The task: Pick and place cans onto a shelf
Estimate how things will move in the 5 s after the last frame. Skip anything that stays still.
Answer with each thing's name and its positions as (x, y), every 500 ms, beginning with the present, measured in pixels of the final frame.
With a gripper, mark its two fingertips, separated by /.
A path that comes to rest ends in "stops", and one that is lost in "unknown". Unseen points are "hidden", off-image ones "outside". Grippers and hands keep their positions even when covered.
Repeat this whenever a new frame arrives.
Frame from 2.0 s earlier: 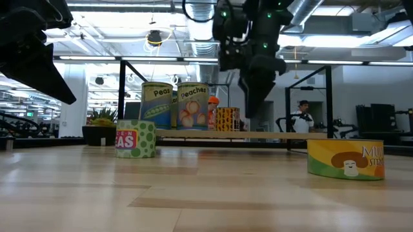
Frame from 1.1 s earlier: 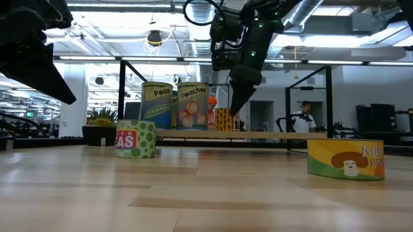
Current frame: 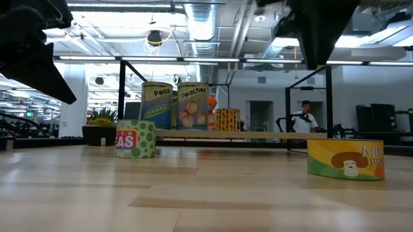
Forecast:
short green peas can: (136, 139) (136, 139) (136, 139) (145, 139) (183, 140) (188, 140) (212, 140) stops
robot's left gripper: (73, 101)/(73, 101) (130, 99)/(130, 99) (96, 108)/(96, 108) (131, 133)/(131, 133) (121, 99)/(121, 99) (152, 136)/(152, 136) (149, 119)/(149, 119) (78, 80)/(78, 80) (54, 108)/(54, 108) (62, 104)/(62, 104) (65, 104)/(65, 104)
robot's right gripper: (322, 66)/(313, 71) (294, 50)/(289, 49) (307, 57)/(302, 55) (307, 57)/(302, 54) (308, 57)/(303, 54) (314, 58)/(308, 55) (314, 58)/(308, 55) (255, 63)/(250, 61) (214, 81)/(212, 81) (218, 106)/(216, 104) (217, 127)/(214, 125)

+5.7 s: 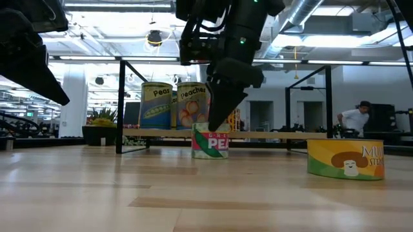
short green peas can: (210, 140) (224, 125) (239, 109) (241, 102) (231, 104) (229, 109) (228, 117) (229, 117) (232, 117) stops
robot's right gripper: (215, 139)/(214, 137) (242, 106)/(241, 105) (254, 77)/(254, 76) (240, 96)/(240, 95) (227, 93)/(227, 93) (226, 103)/(226, 103) (225, 109)/(225, 109) (227, 111)/(227, 110) (231, 112)/(231, 112) (230, 110)/(230, 110) (228, 110)/(228, 109)

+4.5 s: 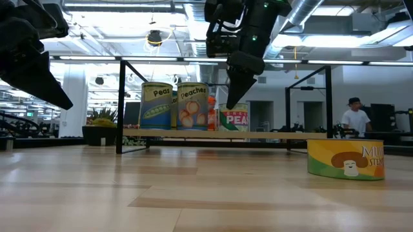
robot's right gripper: (230, 110)/(230, 110) (228, 110)/(228, 109) (221, 89)/(222, 90) (258, 101)/(258, 99) (257, 115)/(258, 113) (252, 114)/(253, 112) (252, 114)/(252, 112) (263, 101)/(264, 100) (265, 64)/(263, 69) (287, 49)/(282, 56) (316, 32)/(306, 42)

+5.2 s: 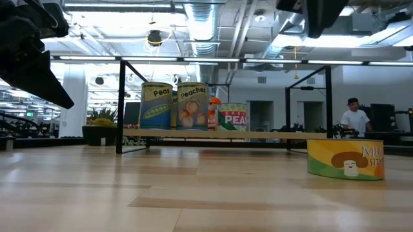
yellow mushroom can: (345, 159) (345, 159) (345, 159) (345, 159) (345, 159) (339, 159) (330, 159) (309, 126) (290, 110) (274, 103) (267, 109)
robot's right gripper: (327, 26)/(315, 38) (357, 7)/(339, 24) outside (327, 77)/(319, 83) (343, 133)/(334, 132) (329, 152)/(323, 150) (321, 151)/(320, 150) (303, 126)/(303, 126) (288, 77)/(288, 77) (276, 87)/(276, 87) (262, 100)/(262, 100)

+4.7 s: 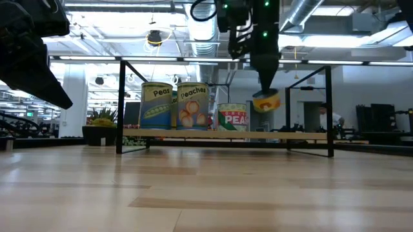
yellow mushroom can: (266, 101) (268, 117) (265, 122) (263, 124) stops
robot's right gripper: (267, 93)/(267, 93) (267, 111)/(267, 111) (264, 116)/(264, 115) (264, 116)/(265, 115) (266, 111)/(267, 110) (271, 74)/(274, 77) outside outside outside outside outside

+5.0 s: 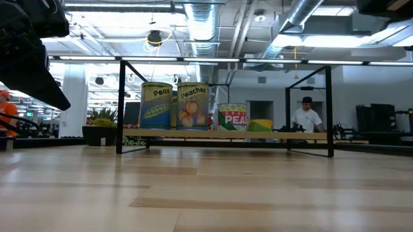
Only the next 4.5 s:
light blue salmon can: hidden hidden hidden hidden (307, 92) (274, 107) (276, 122) (270, 124) stops
robot's right gripper: outside outside outside outside (290, 80)/(290, 80) (268, 95)/(268, 95) (280, 117)/(279, 117) (270, 120)/(270, 119) stops

